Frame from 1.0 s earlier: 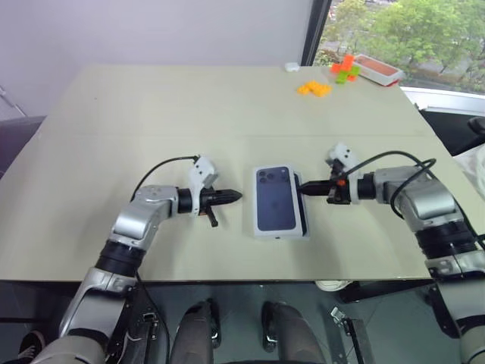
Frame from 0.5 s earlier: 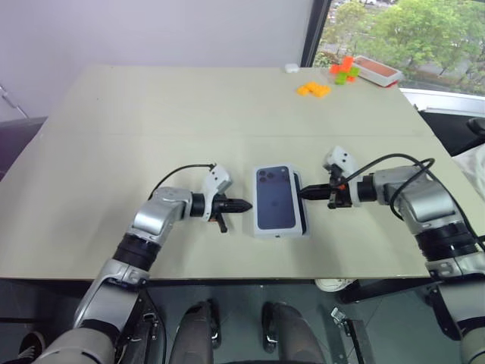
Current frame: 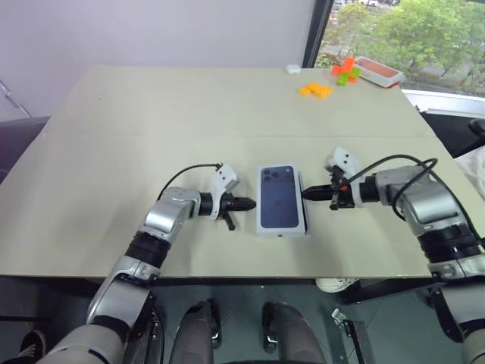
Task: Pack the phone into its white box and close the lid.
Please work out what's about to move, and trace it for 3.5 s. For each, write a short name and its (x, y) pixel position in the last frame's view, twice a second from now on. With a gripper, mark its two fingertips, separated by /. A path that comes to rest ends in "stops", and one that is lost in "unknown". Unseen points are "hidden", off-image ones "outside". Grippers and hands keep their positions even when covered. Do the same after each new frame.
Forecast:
white box lid with blue phone picture: (280, 199) (286, 197) (289, 198) stops
left gripper: (256, 203)/(256, 205) (263, 194)/(263, 196) (265, 196)/(265, 197) (264, 194)/(264, 196) (271, 189)/(271, 191) (278, 184)/(278, 186) (255, 174)/(256, 176) (183, 160)/(198, 175)
right gripper: (302, 193)/(302, 195) (308, 196)/(308, 197) (310, 196)/(310, 198) (312, 197)/(312, 199) (307, 192)/(307, 194) (301, 187)/(301, 189) (287, 180)/(288, 182) (305, 150)/(294, 170)

